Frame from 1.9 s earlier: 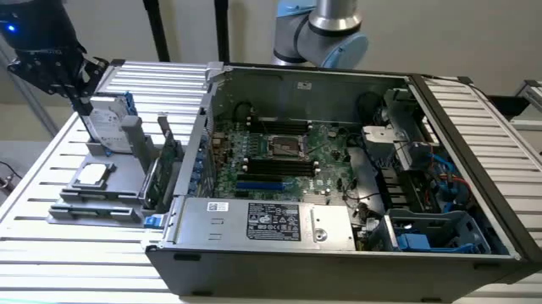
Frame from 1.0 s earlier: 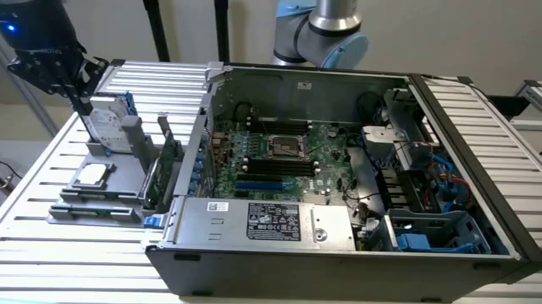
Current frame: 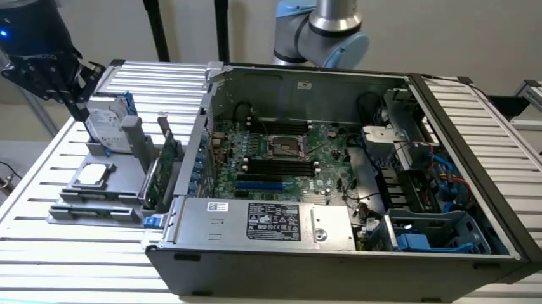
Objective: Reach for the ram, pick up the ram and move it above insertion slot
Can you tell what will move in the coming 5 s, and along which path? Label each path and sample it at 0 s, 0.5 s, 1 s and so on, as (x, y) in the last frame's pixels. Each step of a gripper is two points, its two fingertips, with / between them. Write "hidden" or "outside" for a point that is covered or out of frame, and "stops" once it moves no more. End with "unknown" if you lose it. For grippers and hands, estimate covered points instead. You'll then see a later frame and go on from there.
gripper: (84, 118)/(84, 118) (79, 128)/(78, 128) (73, 139)/(73, 139) (68, 149)/(68, 149) (67, 151)/(67, 151) stops

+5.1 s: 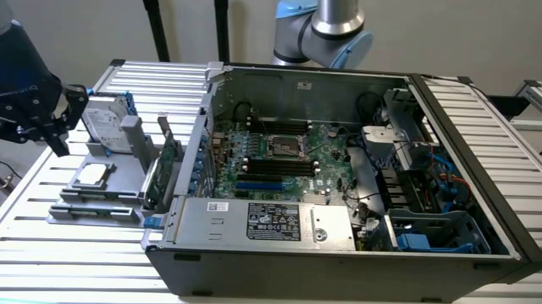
gripper: (65, 153)/(64, 153) (65, 153)/(64, 153) (64, 154)/(64, 154) (64, 154)/(64, 155) (64, 155)/(64, 156) (64, 157)/(64, 157) (65, 158)/(64, 158) (65, 159)/(65, 160) (66, 161)/(65, 161) (67, 163)/(67, 163) (70, 164)/(70, 164)

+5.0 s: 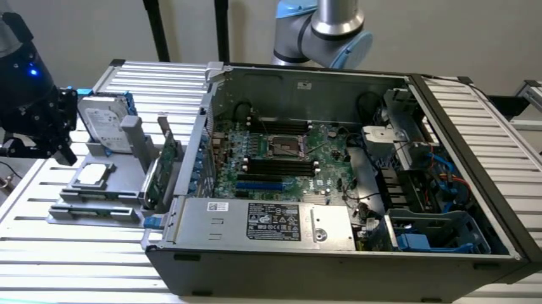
gripper: (70, 164)/(70, 164) (70, 164)/(70, 164) (74, 159)/(66, 169) (78, 158)/(65, 175) (80, 162)/(68, 179) (82, 166)/(70, 183) (83, 171)/(72, 188) (85, 176)/(73, 192) (86, 180)/(75, 197) (88, 185)/(77, 201) (89, 189)/(78, 206)

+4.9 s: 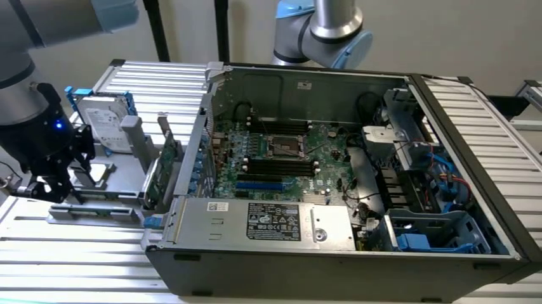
gripper: (89, 188)/(78, 205) (91, 192)/(80, 208) (92, 195)/(82, 212) (94, 198)/(84, 215) (96, 201)/(86, 217) (97, 204)/(88, 220) stops

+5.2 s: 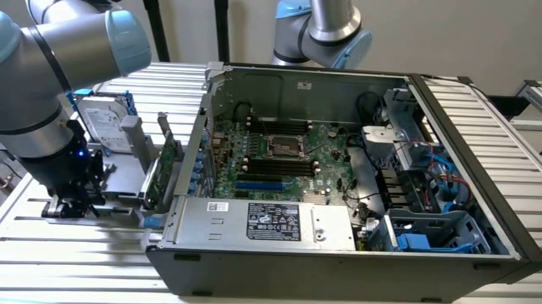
green RAM module: (93, 212) (93, 212) (93, 211) (93, 211) (93, 211) (93, 211) (92, 210) (91, 208) (90, 206) (88, 204) (84, 198)
gripper: (99, 206)/(92, 221) (96, 212)/(95, 215) (96, 213)/(95, 214) (96, 213)/(95, 214) (96, 212)/(95, 214) (96, 212)/(95, 214) (95, 212)/(94, 214) (94, 211)/(94, 213) (93, 209)/(93, 211) (92, 207)/(91, 209) (90, 204)/(89, 206)

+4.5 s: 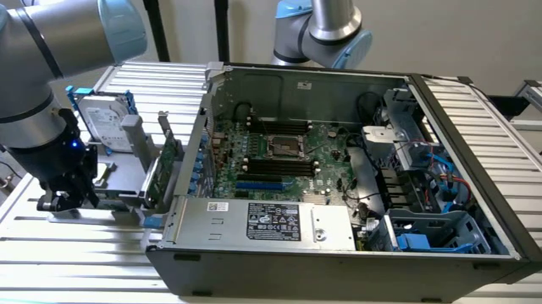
green RAM module: (88, 204) (84, 198) (80, 193) (76, 187) (73, 179) (72, 171) (73, 161) (75, 150) (82, 139) (93, 130) (107, 122)
gripper: (92, 207)/(91, 209) (90, 204)/(89, 206) (86, 199)/(85, 200) (81, 190)/(80, 192) (77, 182)/(76, 184) (76, 172)/(75, 174) (78, 162)/(76, 164) (83, 151)/(82, 153) (90, 140)/(89, 142) (100, 129)/(100, 130) (116, 121)/(115, 123)

